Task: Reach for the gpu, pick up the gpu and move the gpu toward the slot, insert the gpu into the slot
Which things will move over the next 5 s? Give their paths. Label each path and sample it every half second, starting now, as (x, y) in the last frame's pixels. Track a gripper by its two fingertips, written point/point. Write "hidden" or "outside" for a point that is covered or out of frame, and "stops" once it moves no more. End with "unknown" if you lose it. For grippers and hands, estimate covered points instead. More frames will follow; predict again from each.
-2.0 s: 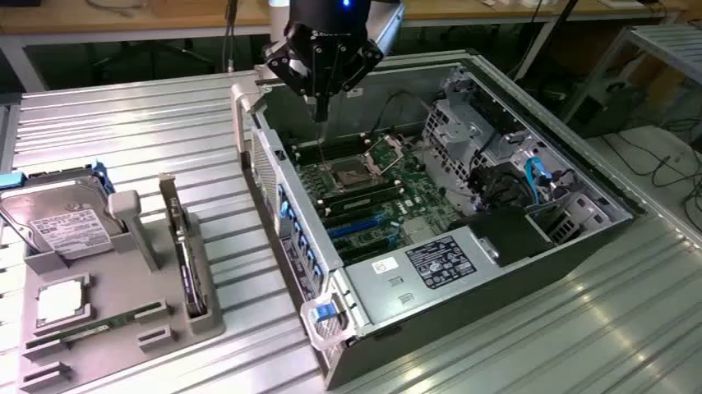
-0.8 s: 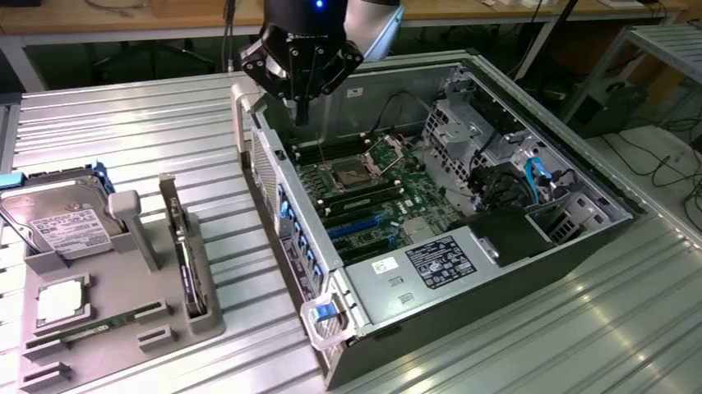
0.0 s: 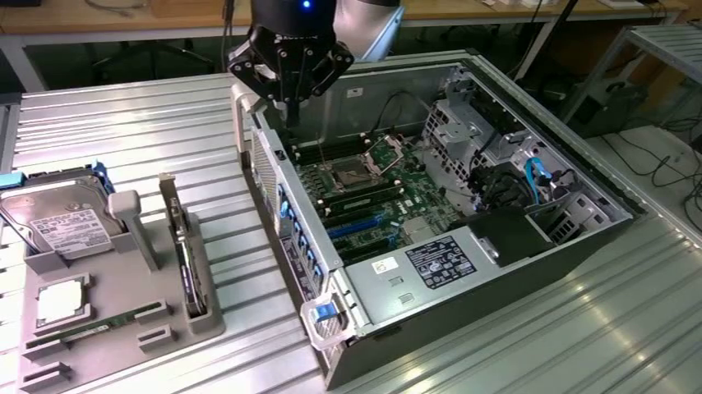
gripper: (292, 122)/(291, 122) (287, 124)/(286, 124) (282, 125)/(281, 125) (276, 126)/(275, 126) (265, 131)/(264, 131) (261, 135)/(260, 135) (258, 138)/(257, 138) (254, 141)/(254, 142) (251, 145)/(250, 145) (246, 148)/(245, 148) (240, 154)/(239, 154)

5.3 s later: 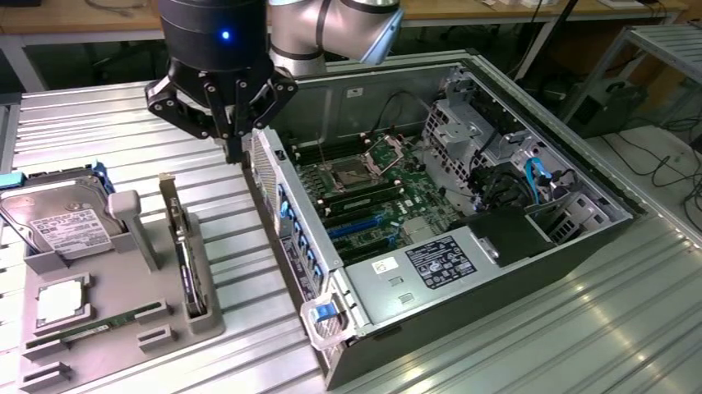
gripper: (236, 157)/(236, 157) (230, 163)/(229, 163) (224, 168)/(224, 169) (217, 174)/(217, 174) (211, 178)/(211, 178) (205, 182)/(204, 182) (197, 187)/(196, 188) (190, 190)/(189, 190) (185, 191)/(185, 191) (179, 191)/(179, 191) (167, 194)/(167, 194)

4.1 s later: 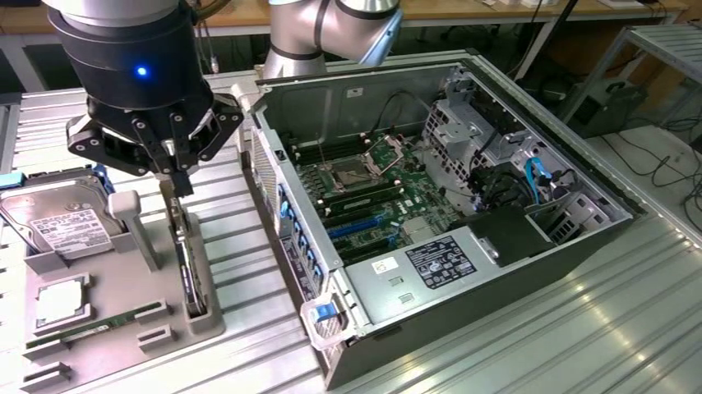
gripper: (185, 190)/(184, 191) (177, 192)/(176, 192) (165, 195)/(165, 195) (151, 198)/(150, 198) (148, 199)/(147, 199) (148, 199)/(147, 199) (148, 199)/(147, 199) (154, 197)/(140, 201) (170, 192)/(123, 204) (177, 188)/(113, 205) (178, 190)/(113, 206)

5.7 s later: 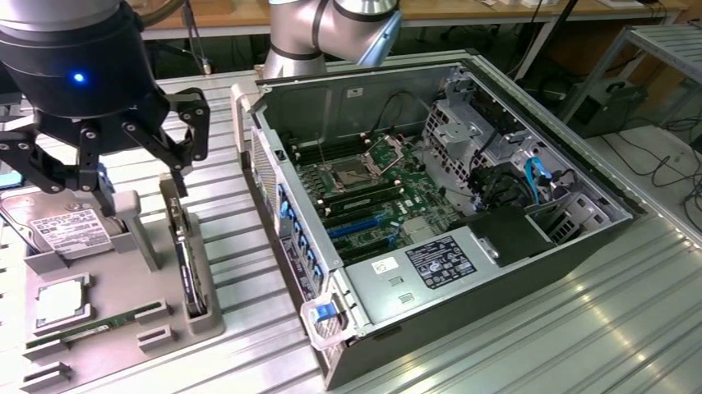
gripper: (179, 193)/(115, 209) (182, 191)/(119, 208) (183, 192)/(120, 208) (184, 194)/(122, 210) (184, 197)/(123, 213) (185, 200)/(124, 216) (184, 203)/(123, 219) (184, 206)/(124, 222) (185, 209)/(126, 225) (185, 212)/(127, 228) (186, 214)/(129, 230)

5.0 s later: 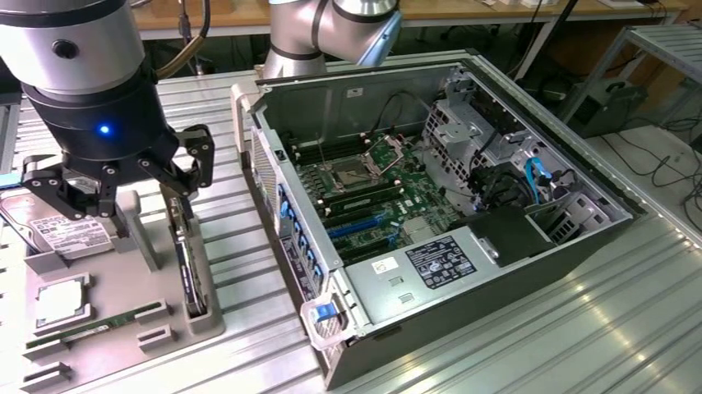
gripper: (186, 214)/(129, 230) (187, 216)/(129, 232) (187, 218)/(131, 234) (189, 219)/(133, 235) (190, 221)/(134, 237) (190, 221)/(135, 237) (191, 223)/(136, 239) (192, 226)/(138, 242) (193, 229)/(140, 245) (195, 235)/(142, 251) (196, 238)/(144, 253)

